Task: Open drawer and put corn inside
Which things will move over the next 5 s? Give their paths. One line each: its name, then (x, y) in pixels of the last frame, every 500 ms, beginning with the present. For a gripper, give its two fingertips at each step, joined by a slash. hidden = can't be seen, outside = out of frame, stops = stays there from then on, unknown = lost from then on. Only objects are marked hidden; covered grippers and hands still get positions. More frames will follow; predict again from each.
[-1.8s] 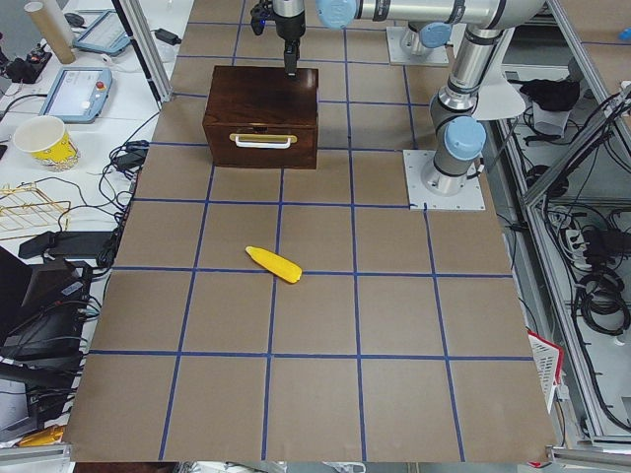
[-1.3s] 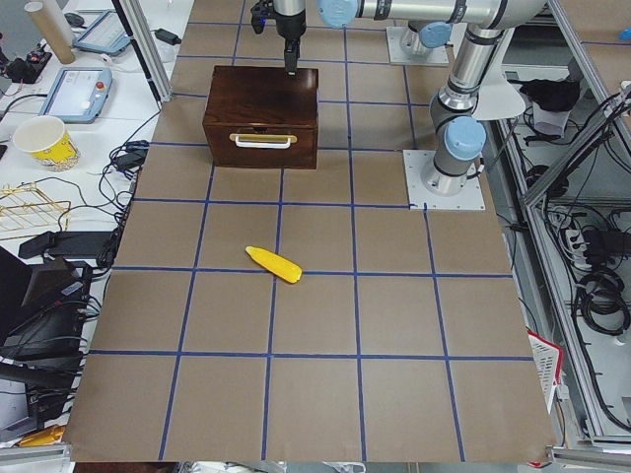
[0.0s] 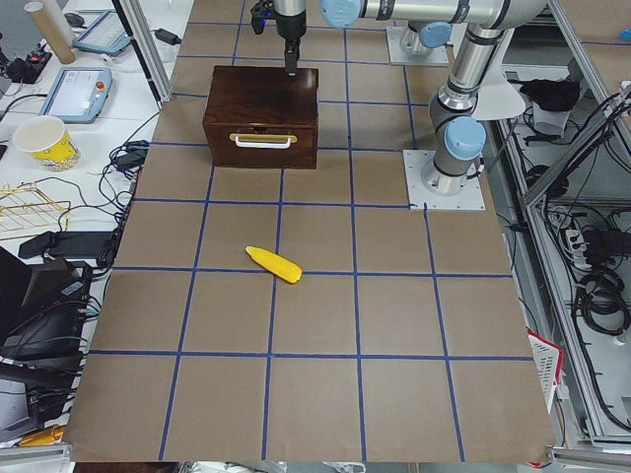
robot's left gripper: (293, 82)/(296, 61) (292, 82)/(295, 62) (289, 95)/(289, 73) (283, 119)/(284, 94) (276, 142)/(278, 115) (271, 165)/(273, 137) (265, 174)/(266, 146) stops

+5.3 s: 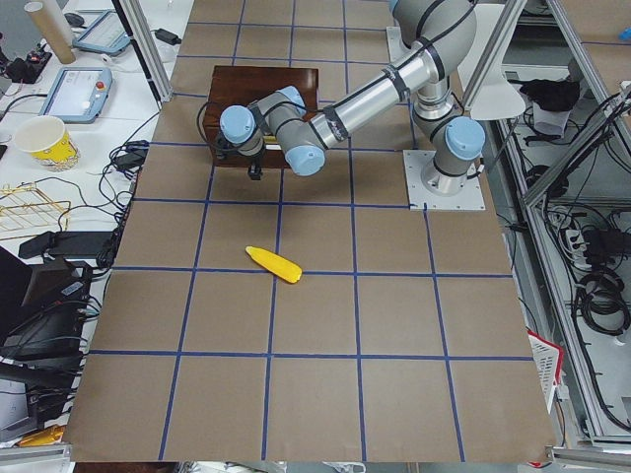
wooden drawer with white handle: (261, 125) (261, 127) (261, 128) (261, 130) (261, 131) (261, 132) (261, 134) (261, 137) (260, 140) (260, 144) (259, 150)
robot's left gripper: (260, 173)/(262, 147) (259, 173)/(261, 147) (259, 176)/(261, 150) (256, 177)/(259, 151) (256, 178)/(258, 151) (255, 179)/(258, 152) (256, 182)/(260, 156) (256, 184)/(260, 157) (253, 187)/(258, 161) (253, 195)/(258, 168) (252, 199)/(259, 173)

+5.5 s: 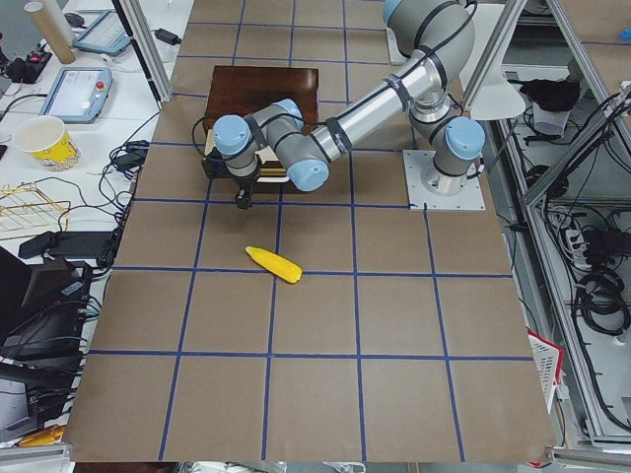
yellow corn cob: (275, 264) (275, 264) (275, 264) (275, 264) (275, 264) (275, 264) (275, 264) (272, 262) (267, 259) (262, 245) (253, 206)
robot's left gripper: (249, 205)/(258, 179) (248, 209)/(257, 183) (252, 204)/(260, 177) (260, 226)/(269, 197) (262, 252)/(277, 225) (261, 272)/(278, 247) (265, 275)/(282, 251) (268, 276)/(283, 254) (270, 269)/(277, 258) (259, 256)/(266, 245) (254, 214)/(258, 206)

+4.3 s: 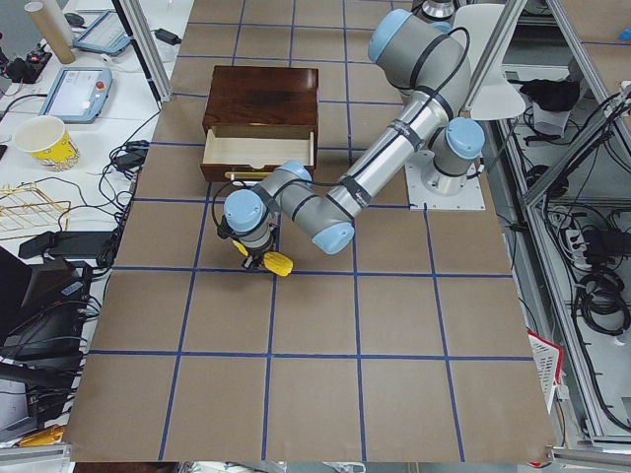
yellow corn cob: (264, 257) (256, 218) (253, 182) (254, 149) (252, 142) (249, 150) (249, 153) stops
robot's left gripper: (262, 263)/(270, 252) (255, 229)/(259, 220) (252, 182)/(255, 174) (257, 147)/(258, 140) (260, 147)/(260, 140) (253, 156)/(253, 149) (249, 159)/(250, 152) (249, 163)/(250, 146) (248, 159)/(250, 134) (251, 135)/(253, 110) (258, 102)/(261, 80)

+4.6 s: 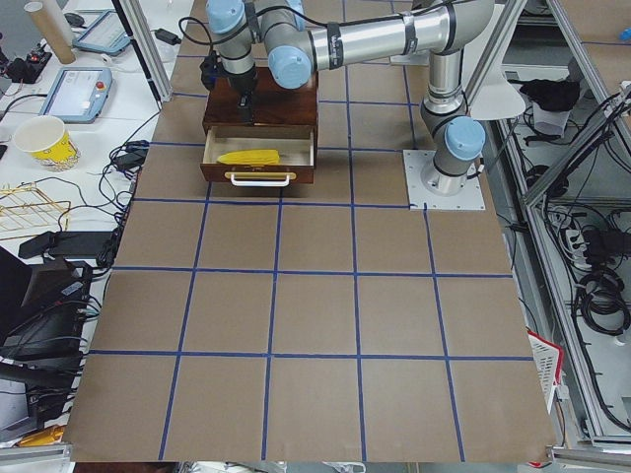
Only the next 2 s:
robot's left gripper: (251, 126)/(254, 102) (261, 96)/(265, 75) (273, 86)/(278, 66) (278, 85)/(284, 65) (278, 84)/(283, 64)

